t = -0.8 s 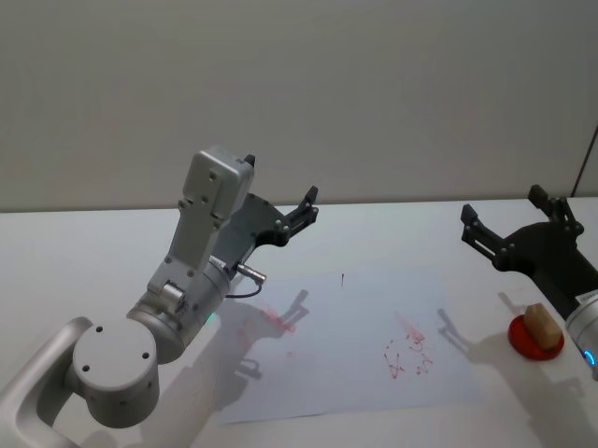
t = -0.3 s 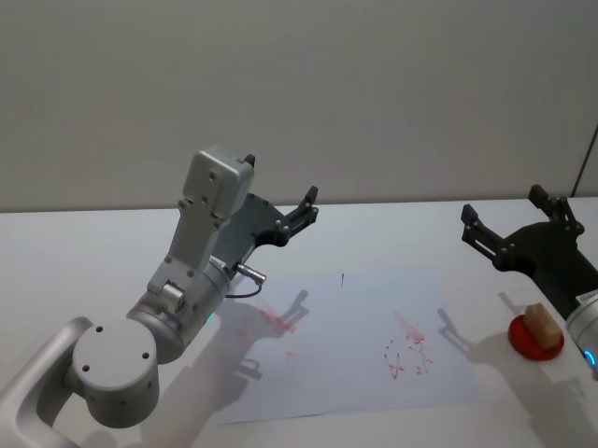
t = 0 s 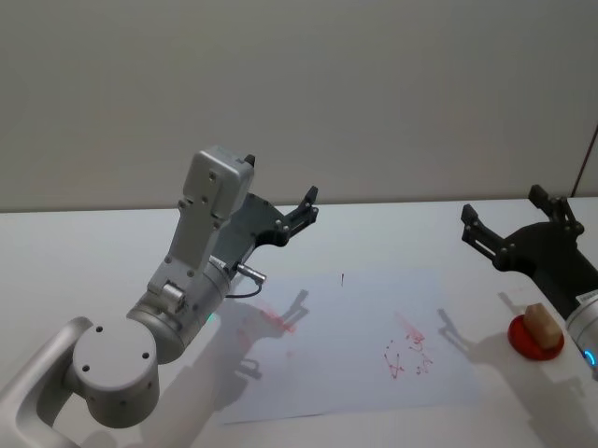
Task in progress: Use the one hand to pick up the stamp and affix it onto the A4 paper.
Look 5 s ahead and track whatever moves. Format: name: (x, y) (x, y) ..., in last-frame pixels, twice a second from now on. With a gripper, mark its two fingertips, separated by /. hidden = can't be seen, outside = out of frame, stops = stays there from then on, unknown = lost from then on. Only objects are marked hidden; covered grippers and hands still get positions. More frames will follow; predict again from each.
wooden block stamp: (542, 326) (542, 326) (542, 326) (542, 326) (542, 326) (542, 326) (542, 326) (542, 326) (534, 315) (514, 287) (494, 259)
robot's right gripper: (466, 214)/(530, 195) (466, 214)/(530, 195) (473, 225)/(537, 206) (499, 257)/(565, 239) (506, 298)/(569, 281) (512, 331)/(574, 314) (515, 330)/(576, 313) (517, 325)/(562, 312) (530, 321)/(548, 316) (530, 311)/(543, 307) (494, 259)/(507, 254)

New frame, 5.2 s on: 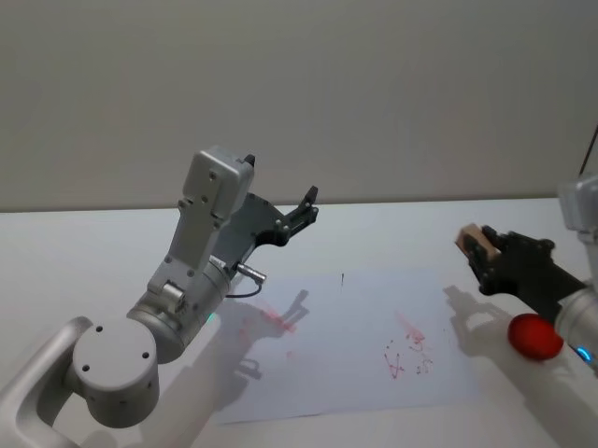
wooden block stamp: (478, 245) (422, 245) (406, 274) (403, 290) (402, 295) (406, 248) (446, 232) (481, 248) (507, 279) (533, 310) (544, 325)
robot's right gripper: (470, 243)/(482, 237) (416, 242)/(426, 236) (398, 270)/(407, 264) (395, 288)/(405, 282) (394, 295)/(403, 289) (395, 253)/(405, 247) (436, 210)/(447, 204) (488, 267)/(501, 262) (525, 300)/(538, 295) (534, 312)/(547, 308) (532, 323)/(550, 316)

